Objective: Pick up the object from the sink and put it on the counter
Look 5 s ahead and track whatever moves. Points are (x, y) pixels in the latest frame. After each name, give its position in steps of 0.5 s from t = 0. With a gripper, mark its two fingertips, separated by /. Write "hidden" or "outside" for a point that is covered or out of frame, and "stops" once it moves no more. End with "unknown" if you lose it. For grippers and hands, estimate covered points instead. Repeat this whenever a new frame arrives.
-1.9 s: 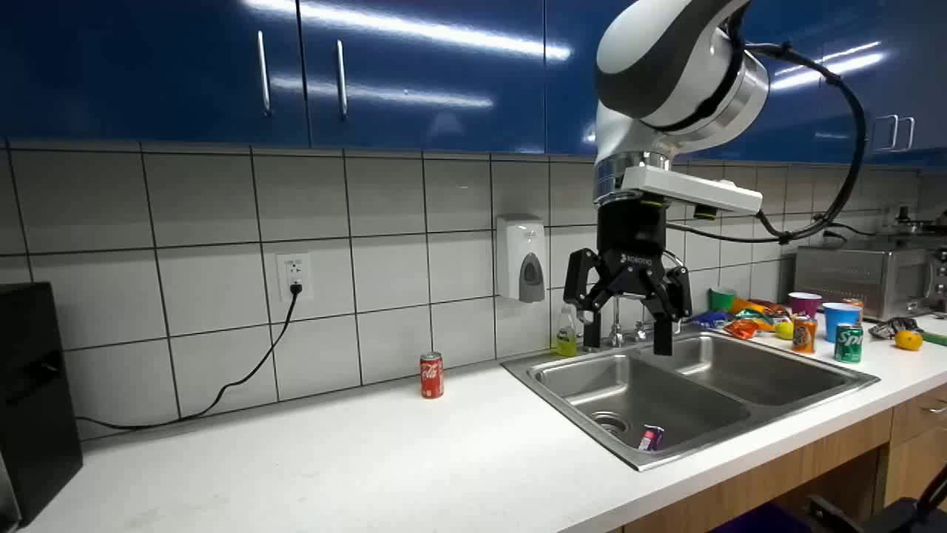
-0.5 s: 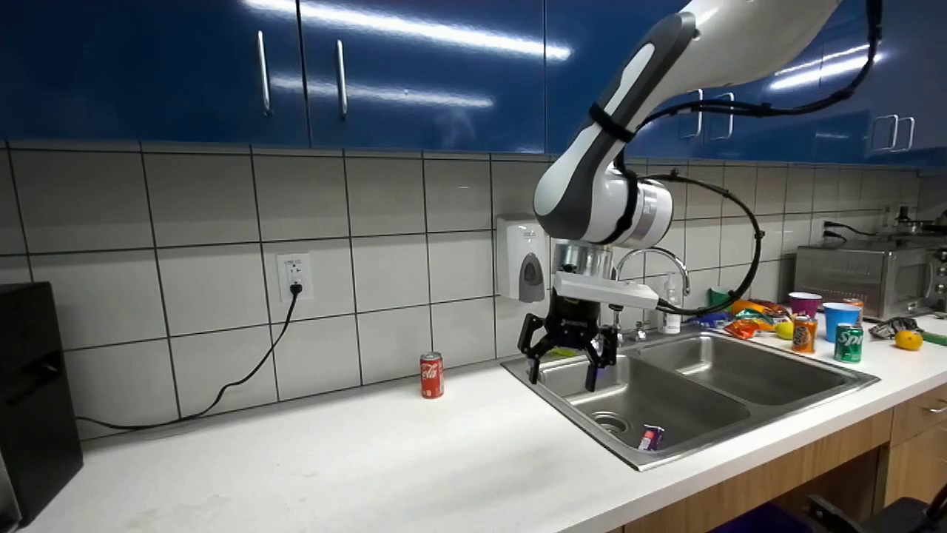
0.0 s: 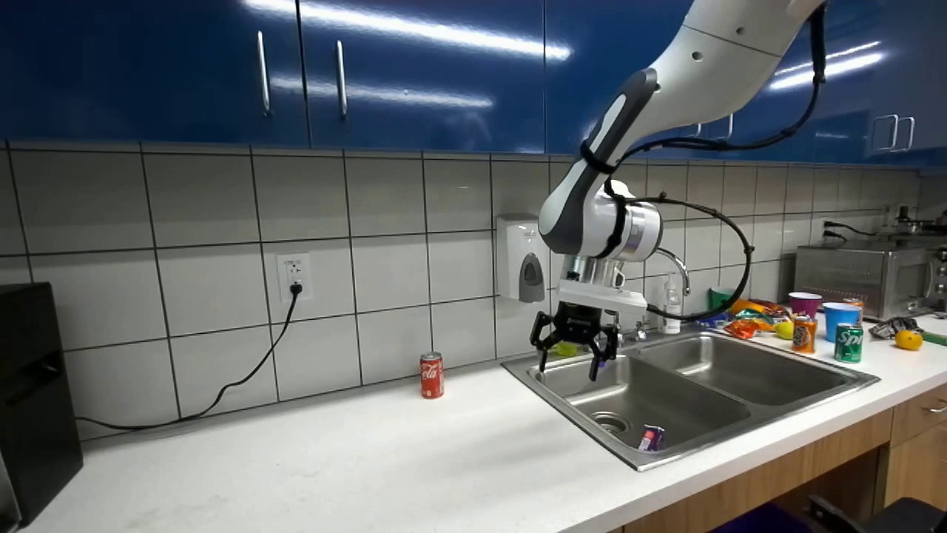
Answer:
gripper: (589, 378)/(543, 371) (604, 373)/(561, 365) (613, 378)/(571, 369) (612, 380)/(570, 370) (612, 380)/(570, 370) (612, 380)/(570, 370) (627, 378)/(586, 367) (650, 384)/(610, 374) (655, 405)/(615, 395) (666, 414)/(627, 404) (672, 426)/(632, 415)

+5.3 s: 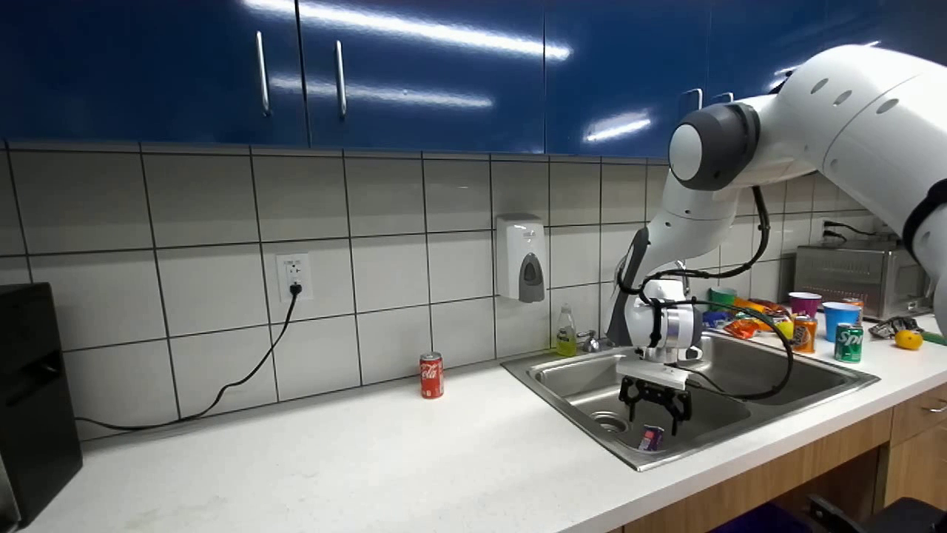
gripper: (673, 432)/(634, 421) (676, 439)/(637, 428) (673, 444)/(634, 432) (672, 446)/(634, 435) (669, 447)/(631, 436) (666, 447)/(630, 436) (665, 445)/(629, 434) (665, 444)/(629, 434) (664, 447)/(633, 438) (656, 446)/(640, 441) (653, 443)/(637, 438)

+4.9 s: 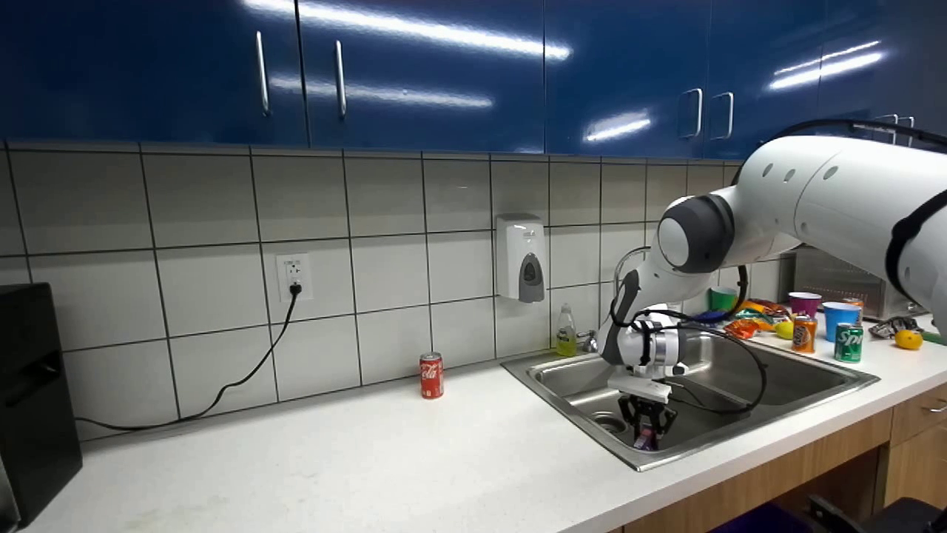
purple snack bar: (645, 440) (635, 427) (626, 413) (622, 400) (614, 386) (610, 384) (605, 382) (599, 384) (589, 393) (579, 403) (569, 413)
gripper: (655, 445)/(639, 440) (644, 432)/(628, 427) (638, 414)/(622, 410) (634, 404)/(618, 400) (626, 391)/(610, 387) (623, 383)/(607, 380) (618, 381)/(600, 379) (605, 383)/(587, 382) (598, 389)/(580, 390) (587, 401)/(569, 403) (572, 411)/(554, 414)

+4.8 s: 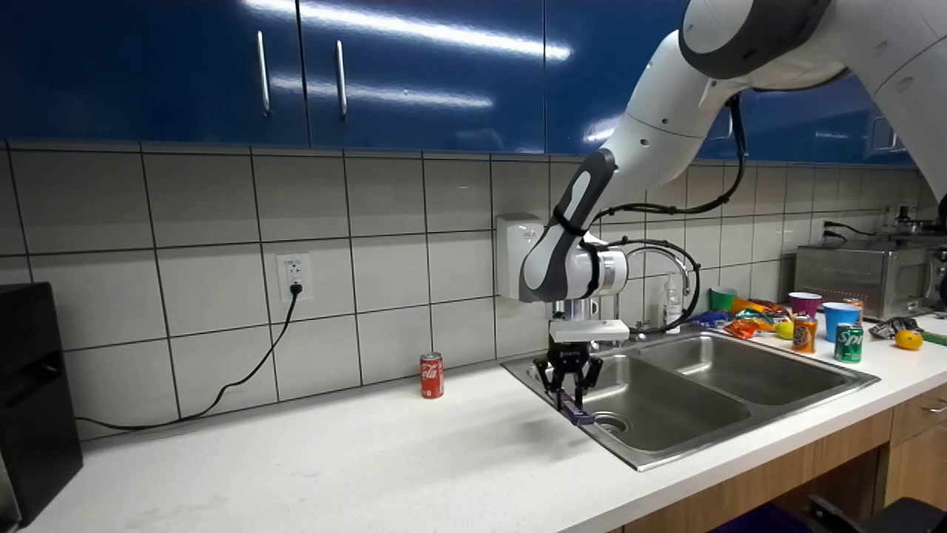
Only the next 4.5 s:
purple snack bar: (573, 409) (565, 420) (562, 431) (562, 439) (562, 445) (562, 451) stops
gripper: (577, 407)/(559, 409) (570, 419)/(552, 422) (569, 431)/(551, 434) (568, 439)/(549, 442) (568, 444)/(550, 447) (569, 450)/(549, 453) (578, 444)/(538, 450) (573, 431)/(532, 436) (571, 414)/(530, 418) (574, 411)/(533, 415)

